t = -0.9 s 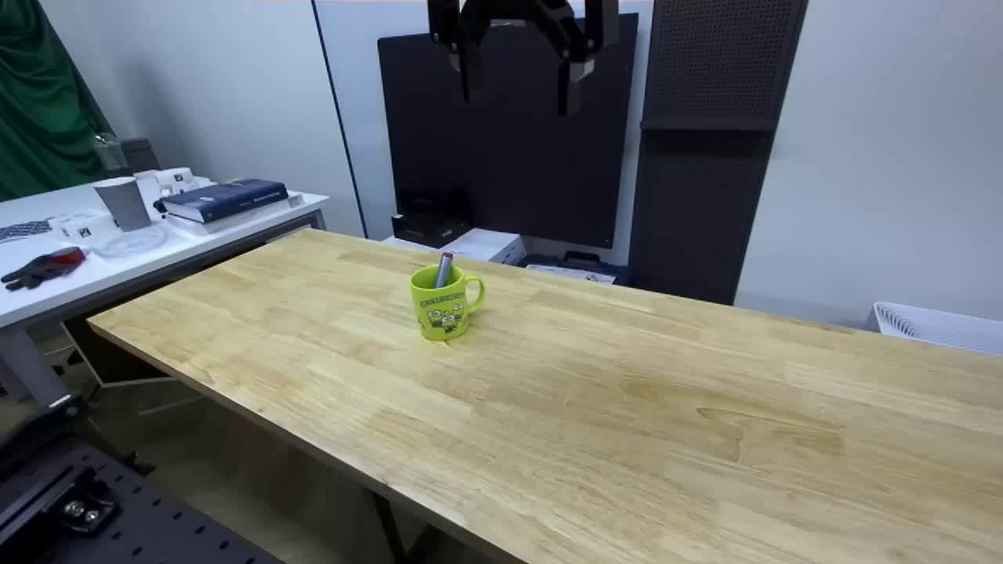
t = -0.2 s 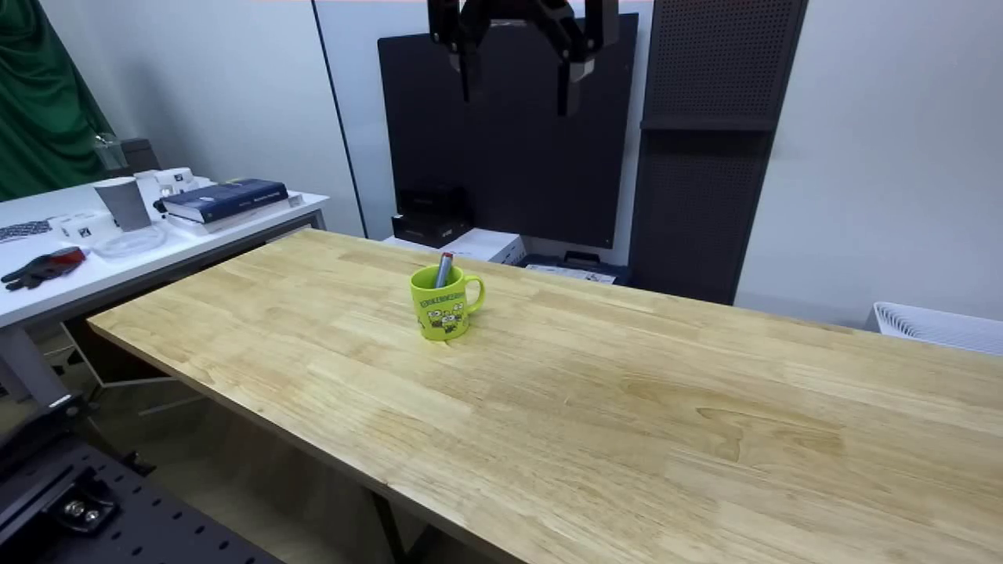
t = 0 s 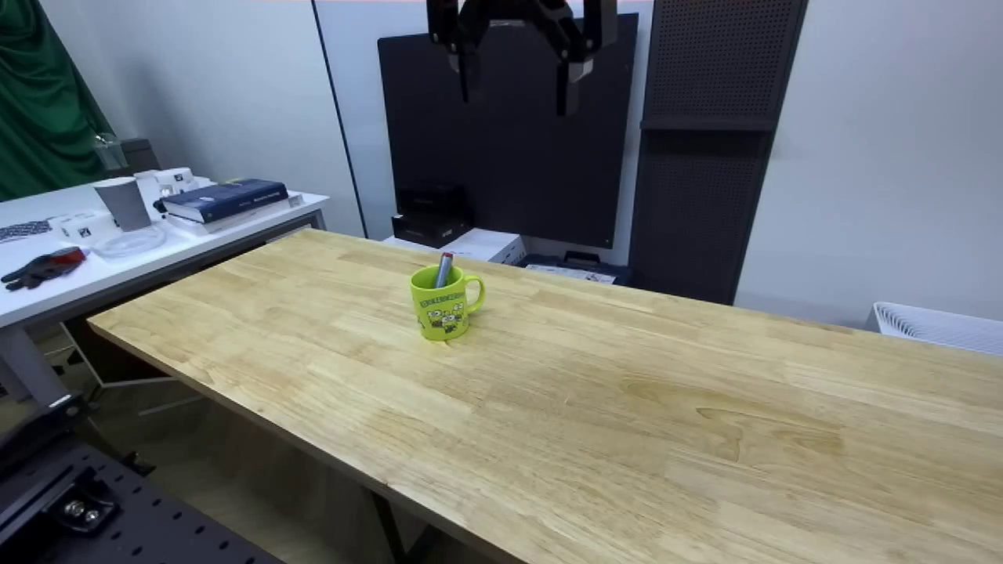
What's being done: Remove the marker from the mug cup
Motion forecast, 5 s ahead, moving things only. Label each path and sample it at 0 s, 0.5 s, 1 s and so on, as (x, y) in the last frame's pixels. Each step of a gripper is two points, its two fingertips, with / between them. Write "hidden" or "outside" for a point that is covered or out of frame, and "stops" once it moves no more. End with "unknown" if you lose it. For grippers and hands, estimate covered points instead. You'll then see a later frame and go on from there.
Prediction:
grey marker with red cap: (439, 291) (439, 291) (439, 291) (439, 291) (439, 291) (439, 291) (439, 291) (439, 291) (442, 286) (442, 259) (447, 216)
black two-finger gripper: (465, 102)/(561, 114) (426, 167)/(506, 178) (420, 230)/(483, 232) (419, 239)/(480, 241) (419, 248)/(477, 250) (421, 256)/(473, 257) (428, 263)/(469, 263) (437, 268)/(462, 268) (440, 259)/(453, 259) (438, 230)/(452, 230) (452, 182)/(464, 181)

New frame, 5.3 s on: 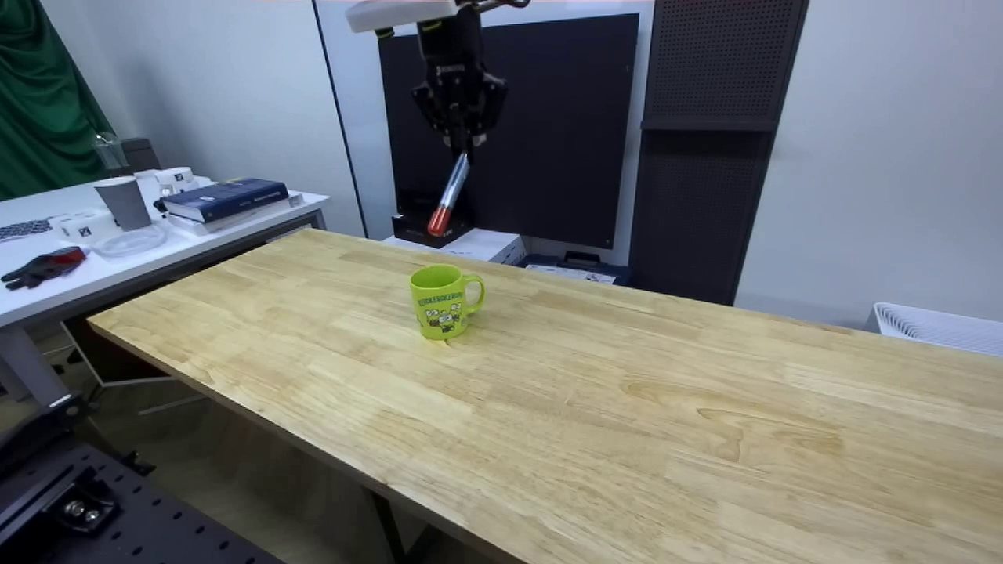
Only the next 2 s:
grey marker with red cap: (450, 193) (479, 237) (489, 318) (500, 343) (503, 355)
black two-finger gripper: (459, 157)/(470, 155) (493, 204)/(505, 205) (506, 291)/(520, 298) (516, 319)/(530, 325) (516, 323)/(538, 335)

